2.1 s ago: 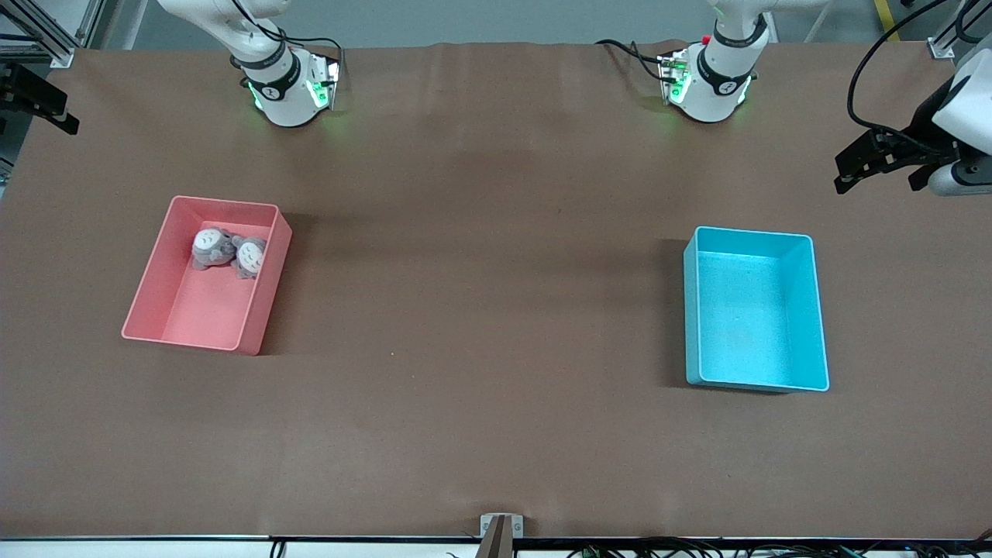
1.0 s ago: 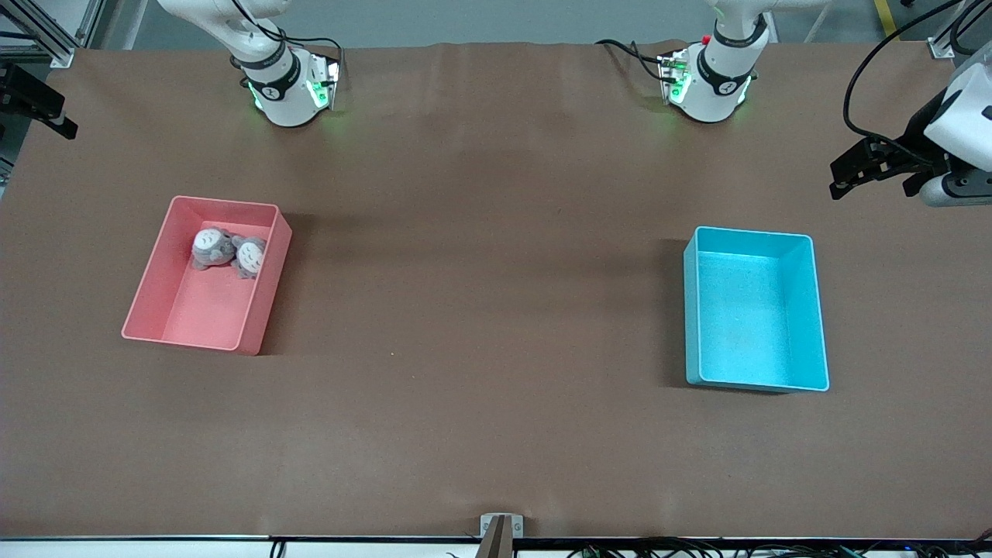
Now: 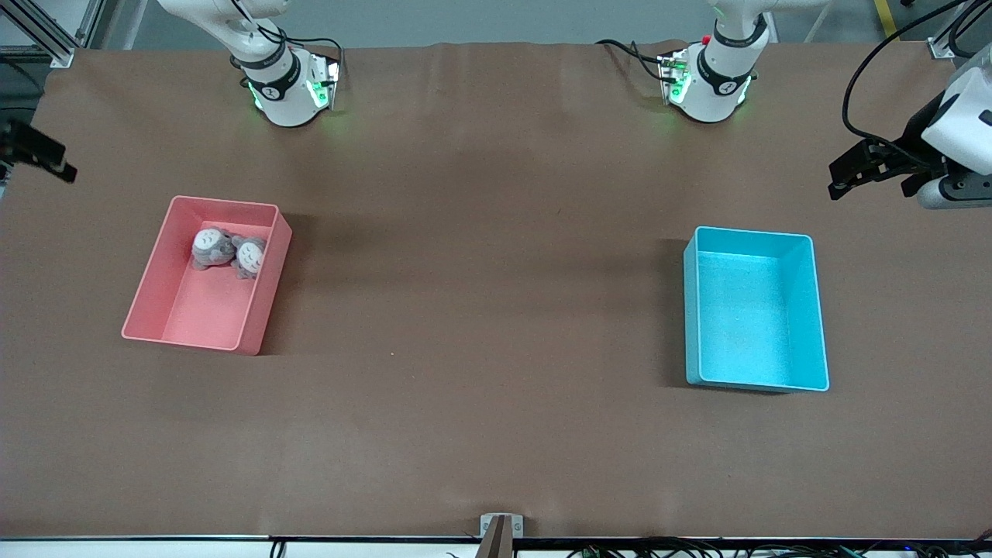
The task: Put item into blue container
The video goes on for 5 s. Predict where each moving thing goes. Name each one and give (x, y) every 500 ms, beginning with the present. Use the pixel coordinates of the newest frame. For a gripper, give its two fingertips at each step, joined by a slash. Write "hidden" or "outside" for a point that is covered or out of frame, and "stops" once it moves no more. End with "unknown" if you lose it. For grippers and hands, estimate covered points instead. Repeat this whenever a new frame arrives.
grey plush toy: (214, 248) (214, 248) (214, 248) (214, 248) (214, 248) (211, 247) (193, 245) (252, 247) (391, 254) (483, 269) (475, 289)
robot's left gripper: (833, 195)/(900, 192) (833, 196)/(899, 192) (832, 196)/(899, 193) (831, 197)/(897, 194) (830, 197)/(896, 194) (829, 197)/(895, 194) (829, 197)/(895, 194) (829, 199)/(895, 196) (828, 201)/(893, 197) (780, 223)/(841, 224) (667, 255)/(718, 258)
robot's right gripper: (6, 174)/(72, 176) (75, 246)/(127, 251) (150, 249)/(192, 254) (175, 246)/(213, 251) (187, 245)/(224, 249) (201, 245)/(223, 247) (176, 243)/(186, 244) (214, 249)/(224, 254) (378, 248)/(386, 255) (481, 262)/(487, 271) (481, 278)/(490, 291)

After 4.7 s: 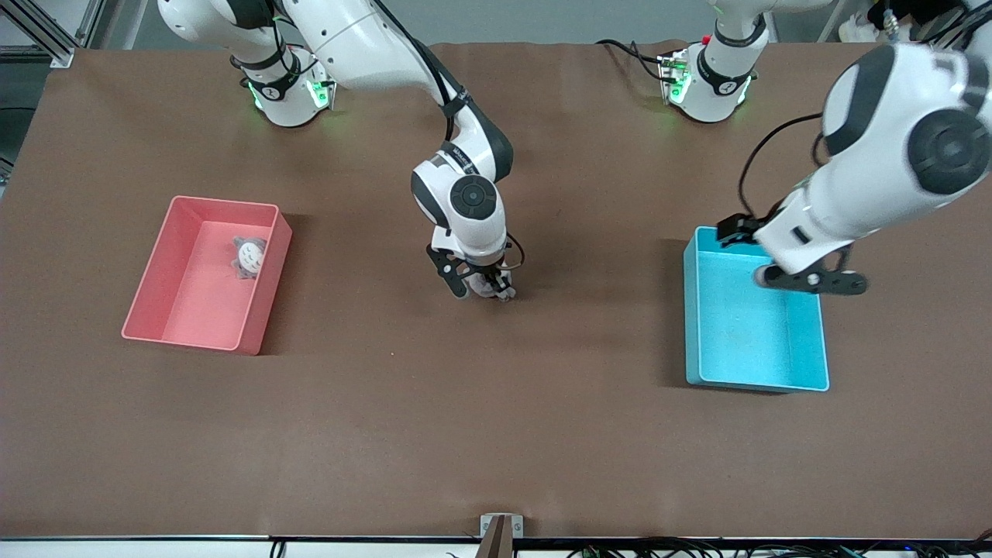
grey plush toy: (488, 281) (464, 296) (463, 296) (463, 296) (463, 296) (523, 298) (607, 301) (698, 301) (778, 294) (772, 303) (767, 308)
grey plush toy: (250, 256) (250, 256) (250, 256) (250, 256) (250, 256) (248, 258) (245, 260) (242, 263) (228, 264) (235, 262) (366, 269)
robot's left gripper: (727, 243)/(783, 248) (622, 255)/(670, 252) (546, 271)/(586, 253) (460, 303)/(488, 276) (451, 307)/(476, 282) (459, 306)/(468, 297) (538, 325)/(548, 317) (696, 297)/(705, 293) (792, 291)/(800, 289) (763, 304)/(781, 301) (755, 305)/(799, 298)
robot's right gripper: (487, 274)/(492, 282) (452, 279)/(473, 304) (283, 279)/(326, 301) (183, 257)/(221, 266) (208, 245)/(241, 252) (231, 245)/(258, 248) (246, 250)/(260, 251) (248, 253)/(255, 253) (217, 256)/(225, 257) (228, 248)/(239, 253) (382, 256)/(392, 264)

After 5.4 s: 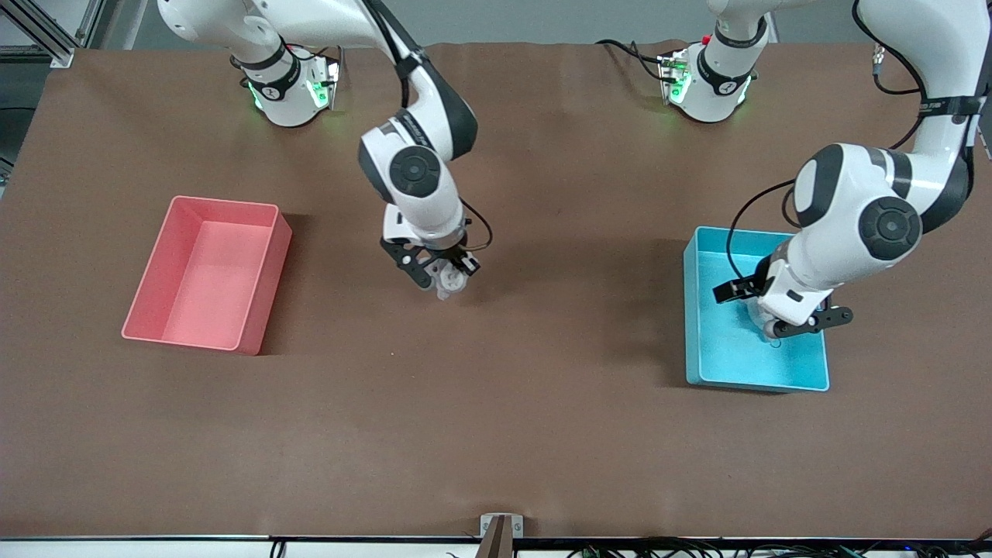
grey plush toy: (449, 274) (470, 283) (472, 286) (471, 287) (471, 287) (471, 287) (471, 287) (471, 287) (471, 287) (471, 288) (497, 307)
robot's left gripper: (721, 299)/(765, 289) (642, 294)/(683, 276) (567, 299)/(604, 276) (558, 309)/(591, 286) (575, 305)/(606, 285) (577, 304)/(607, 284) (587, 307)/(617, 287) (516, 295)/(544, 276) (464, 288)/(491, 266) (458, 290)/(476, 275) (482, 308)/(491, 301)
robot's right gripper: (455, 260)/(462, 268) (483, 275)/(489, 282) (462, 271)/(486, 297) (342, 273)/(383, 294) (189, 273)/(238, 282) (106, 256)/(156, 265) (90, 251)/(144, 257) (83, 242)/(139, 248) (64, 230)/(122, 236) (35, 223)/(96, 231) (44, 210)/(106, 217)

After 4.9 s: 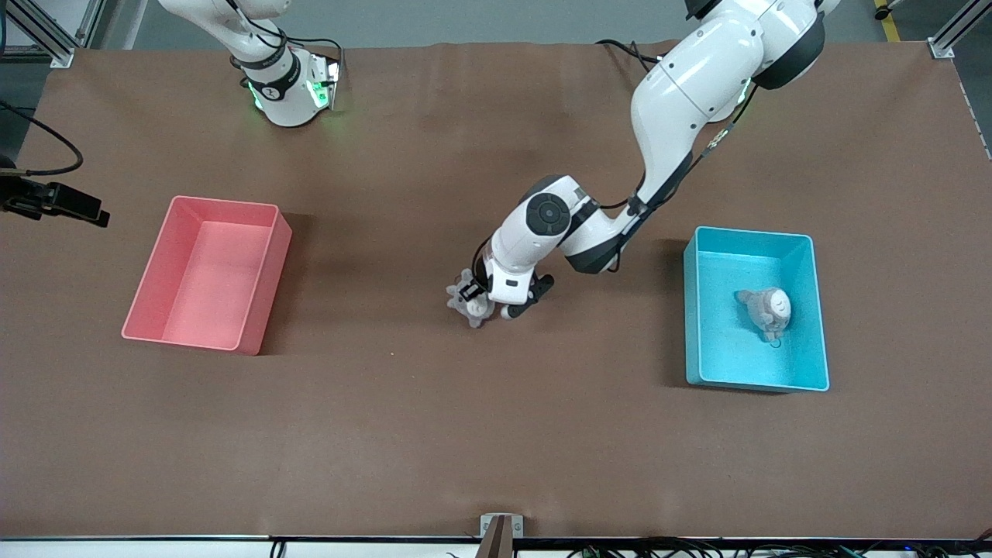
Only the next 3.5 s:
grey plush toy: (473, 299) (570, 332) (676, 331) (750, 320) (753, 337) stops
robot's left gripper: (468, 297)/(476, 290) (560, 327)/(569, 321) (696, 323)/(706, 322) (758, 311)/(771, 311) (744, 318)/(792, 314) (811, 285)/(873, 281) (841, 228)/(914, 231) (817, 184)/(884, 185)
robot's right gripper: (43, 214)/(105, 220) (36, 186)/(99, 193) (24, 153)/(89, 159) (13, 143)/(80, 148) (12, 137)/(81, 141) stops

